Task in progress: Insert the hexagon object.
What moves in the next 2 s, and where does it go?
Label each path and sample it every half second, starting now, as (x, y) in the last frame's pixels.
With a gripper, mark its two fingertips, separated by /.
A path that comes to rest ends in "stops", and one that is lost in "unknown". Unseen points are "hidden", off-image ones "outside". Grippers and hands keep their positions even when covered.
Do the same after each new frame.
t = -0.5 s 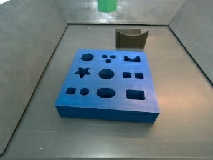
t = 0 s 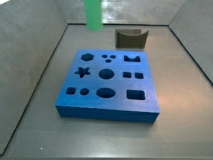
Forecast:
green hexagonal peg: (93, 9) (85, 24) (84, 40) (85, 44) (87, 49)
robot gripper: (83, 1)/(101, 1) (76, 20)/(93, 21) (75, 37)/(91, 38) (76, 41)/(92, 42) (79, 47)/(94, 47)

